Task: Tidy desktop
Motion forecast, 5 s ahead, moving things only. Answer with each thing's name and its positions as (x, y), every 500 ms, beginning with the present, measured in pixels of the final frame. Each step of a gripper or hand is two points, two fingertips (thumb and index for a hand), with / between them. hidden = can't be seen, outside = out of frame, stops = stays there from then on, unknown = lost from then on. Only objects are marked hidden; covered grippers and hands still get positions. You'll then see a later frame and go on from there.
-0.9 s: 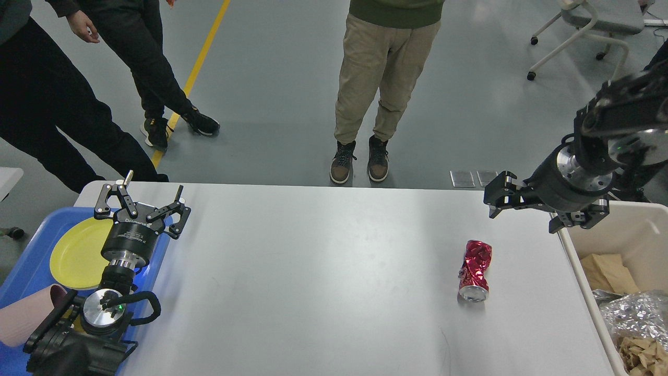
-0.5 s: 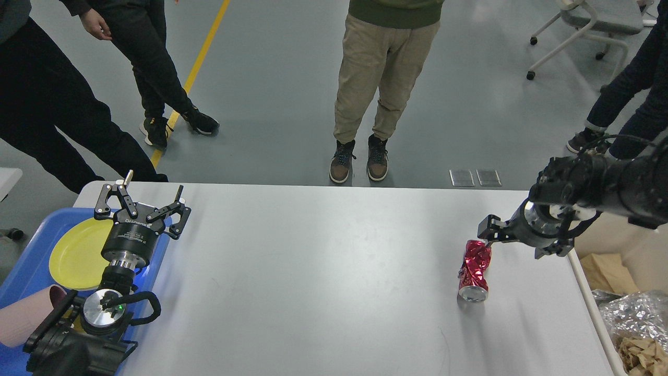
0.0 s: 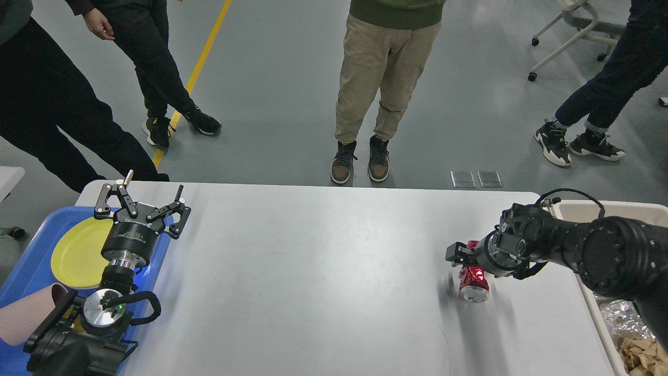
crushed red can: (475, 270) (475, 270) (476, 271) (483, 274) (501, 264) (535, 233) (549, 222) hidden hidden hidden (647, 353)
bystander's hand: (110, 29)/(112, 40) (98, 30)/(100, 41) (84, 32)/(87, 42) (85, 32)/(88, 41) (93, 30)/(96, 40) (106, 28)/(109, 39) (109, 30)/(112, 41) (84, 33)/(87, 43) (70, 33)/(72, 44) stops
robot's right gripper: (456, 265)/(495, 274) (452, 272)/(488, 281) (470, 279)/(473, 279) (475, 285)/(475, 285) (488, 279)/(488, 279) (521, 251)/(521, 251) (531, 244)/(531, 244) outside outside (665, 334)/(665, 334) (642, 316)/outside

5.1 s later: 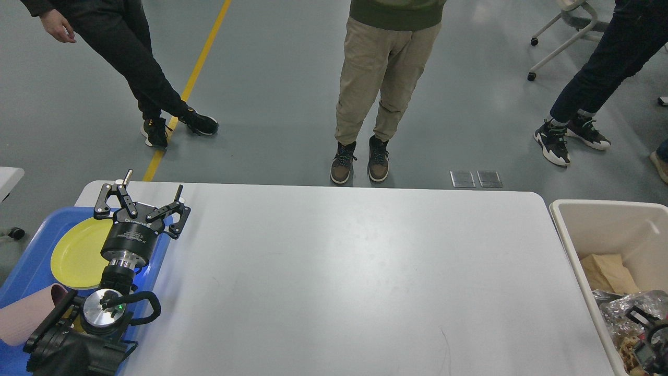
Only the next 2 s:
crushed red can: (647, 353) (636, 330) stops
bystander's hand: (72, 31)/(74, 42) (78, 28)/(81, 37) (106, 25)/(105, 32) outside outside
robot's right gripper: (641, 315)/outside (645, 309)/outside (654, 231)/(655, 272) (613, 145)/(569, 172) (553, 172)/(512, 194)

